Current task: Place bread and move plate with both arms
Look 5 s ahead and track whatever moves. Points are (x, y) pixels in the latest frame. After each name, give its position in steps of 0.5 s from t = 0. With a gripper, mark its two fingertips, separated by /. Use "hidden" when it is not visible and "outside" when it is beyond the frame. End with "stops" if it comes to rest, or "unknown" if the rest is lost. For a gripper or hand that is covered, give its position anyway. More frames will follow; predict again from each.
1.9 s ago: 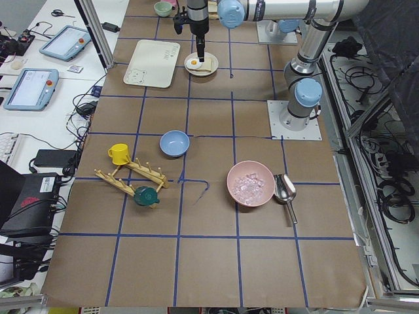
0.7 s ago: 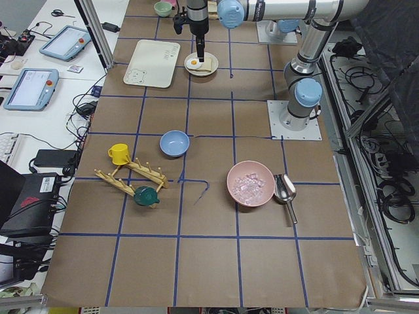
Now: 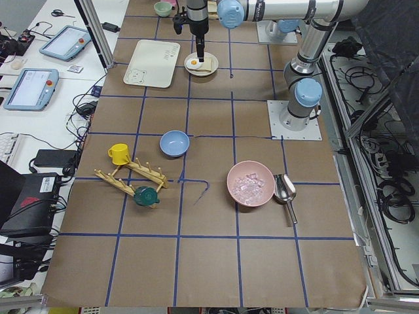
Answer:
robot's right gripper: outside outside outside outside outside outside (206, 5)/outside (205, 13)/(206, 3) (206, 14)/(206, 8) (208, 15)/(208, 10) (209, 15)/(209, 11)

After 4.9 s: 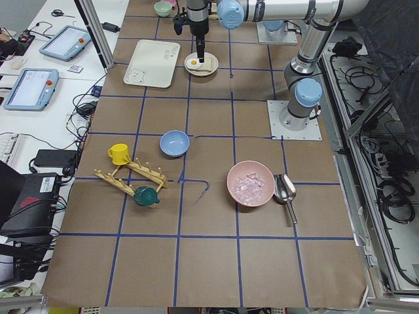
bread slice with brown crust: (211, 8) (211, 8) (211, 8) hidden hidden hidden (211, 14) (208, 38) (206, 54) (205, 58) (203, 61)
robot's right gripper: (208, 15)/(208, 11) (209, 14)/(209, 13) (209, 13)/(209, 12) (208, 7)/(208, 6) outside outside (200, 21)/(200, 21) (206, 47)/(206, 46) (205, 57)/(205, 56) (205, 59)/(205, 59) (203, 60)/(204, 59)

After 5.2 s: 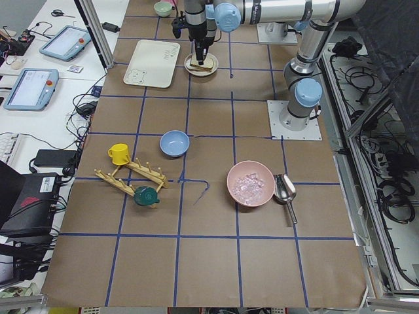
round cream plate: (201, 64) (201, 64) (201, 64) (201, 64) (201, 64) (201, 64) (201, 64) (198, 61) (195, 57) (184, 55) (170, 55)
robot's left gripper: (202, 66)/(201, 52) (202, 67)/(202, 53) (198, 74)/(198, 61) (197, 78)/(196, 65) (196, 77)/(195, 65) (197, 80)/(196, 70) (198, 80)/(198, 75) (198, 76)/(198, 74) (195, 70)/(195, 69) (189, 64)/(189, 64) (173, 64)/(173, 63)
robot's right gripper: (202, 60)/(203, 56) (196, 40)/(198, 29) (193, 5)/outside outside outside outside stops

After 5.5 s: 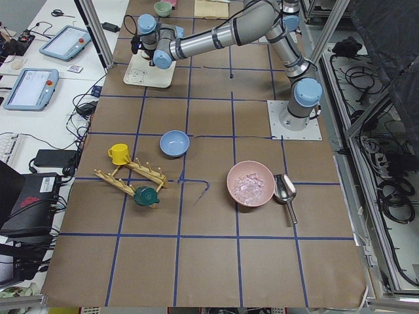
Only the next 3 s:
robot's left gripper: (155, 66)/(155, 65) (150, 68)/(150, 67) (148, 70)/(148, 58) (156, 68)/(156, 54) (179, 62)/(178, 49) (199, 62)/(197, 48) (203, 61)/(201, 47)

